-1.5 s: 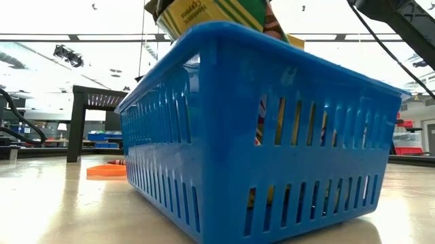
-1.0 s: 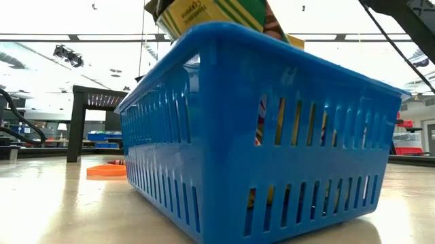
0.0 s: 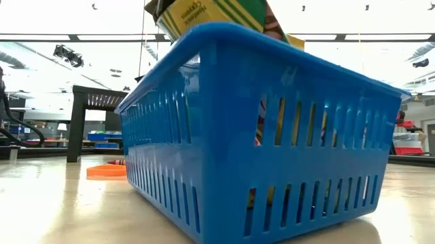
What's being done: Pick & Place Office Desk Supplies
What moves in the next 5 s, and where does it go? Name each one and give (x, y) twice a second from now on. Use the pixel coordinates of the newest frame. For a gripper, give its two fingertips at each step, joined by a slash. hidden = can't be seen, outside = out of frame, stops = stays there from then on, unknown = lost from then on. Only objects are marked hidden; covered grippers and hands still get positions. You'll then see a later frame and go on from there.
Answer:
left gripper: outside outside (160, 8)/(158, 6) (142, 35)/(140, 33) (124, 61)/(122, 59) (126, 78)/(125, 76) (132, 88)/(134, 86) (141, 90)/(144, 88) (152, 90)/(155, 89) (162, 91)/(165, 89) (164, 90)/(167, 89)
right gripper: outside outside (266, 26)/(271, 24) (241, 51)/(244, 51) outside outside outside outside outside outside outside

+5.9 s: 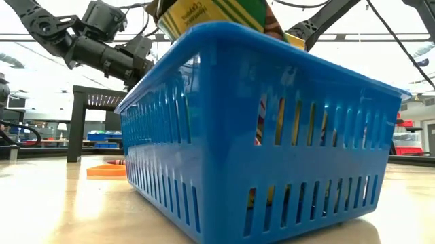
left gripper: (170, 87)/(173, 86) (171, 89)/(174, 89) (172, 92)/(175, 91) (173, 95)/(176, 94) (168, 93)/(171, 91) (159, 79)/(162, 77) (150, 56)/(151, 53) (138, 49)/(139, 45) (126, 77)/(129, 72) (125, 129)/(135, 126) (126, 152)/(141, 151)
right gripper: outside outside outside outside outside outside (267, 41)/(272, 44) (292, 8)/(296, 12) (298, 6)/(313, 6) (313, 12)/(343, 5) (319, 17)/(349, 10)

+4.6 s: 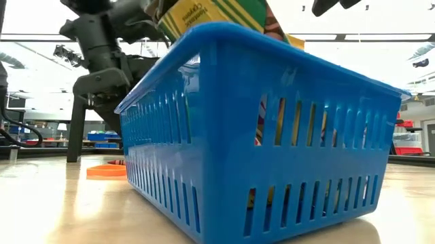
red crayon: (129, 163) (129, 163) (129, 163) (136, 111) (131, 37) (73, 17) hidden hidden hidden hidden hidden
left gripper: (126, 139)/(139, 137) (126, 156)/(142, 154) (129, 163)/(139, 162) (139, 110)/(146, 109) (134, 34)/(144, 33) (73, 27)/(98, 29) (116, 85)/(132, 84) (131, 104)/(155, 102) (106, 81)/(148, 81) outside outside
right gripper: (315, 14)/(345, 7) (320, 17)/(350, 10) (321, 18)/(351, 12) (318, 21)/(343, 18) (315, 24)/(334, 24) (316, 17)/(334, 17) (313, 18)/(331, 18) (312, 18)/(329, 17) (310, 15)/(328, 13) outside outside

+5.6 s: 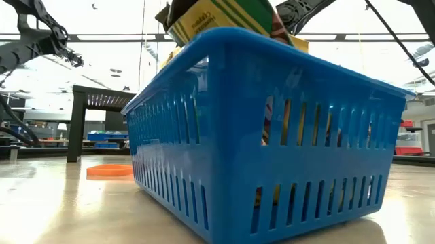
blue plastic basket: (260, 136) (260, 136) (260, 136) (247, 136) (179, 138) (112, 140) stops
blue crayon: hidden hidden hidden hidden hidden (245, 176) (245, 176) (243, 176) (241, 175) hidden (289, 46)
right gripper: outside outside outside (298, 122)/(316, 125) (260, 120)/(279, 122) (221, 119)/(243, 119) (231, 139)/(250, 140) (221, 166)/(245, 169) (231, 172)/(244, 174) (253, 139)/(260, 143) (277, 42)/(287, 45)

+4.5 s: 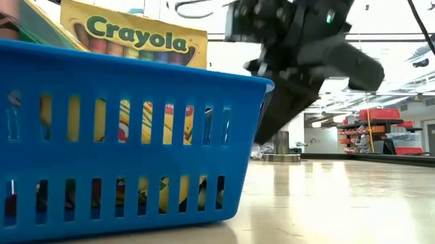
blue plastic basket: (112, 140) (112, 140) (112, 140) (112, 140) (112, 140) (112, 139) (113, 138) (114, 138) (113, 138) (114, 141) (149, 133)
blue crayon: hidden (289, 46) hidden (187, 3) hidden hidden hidden hidden hidden hidden hidden
right gripper: (253, 139)/(260, 143) (277, 42)/(287, 45) outside (182, 5)/(215, 15) (148, 76)/(163, 87) (156, 49)/(170, 66) (184, 20)/(198, 37) (199, 27)/(217, 44) (182, 132)/(219, 157) (171, 132)/(184, 157) (198, 125)/(205, 145)

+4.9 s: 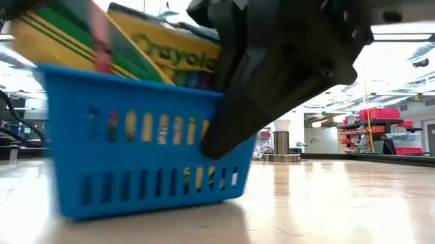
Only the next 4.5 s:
blue plastic basket: (146, 141) (158, 102) (161, 88) (155, 74) (147, 63) (145, 56) (143, 59) (142, 63) (133, 57) (137, 75)
right gripper: (200, 132)/(209, 154) (187, 98)/(186, 111) (188, 82)/(187, 92) (177, 69)/(176, 77) (165, 60)/(164, 66) (162, 55)/(161, 60) (163, 58)/(161, 64) (163, 61)/(162, 67) (146, 58)/(145, 64) (154, 75)/(153, 81)

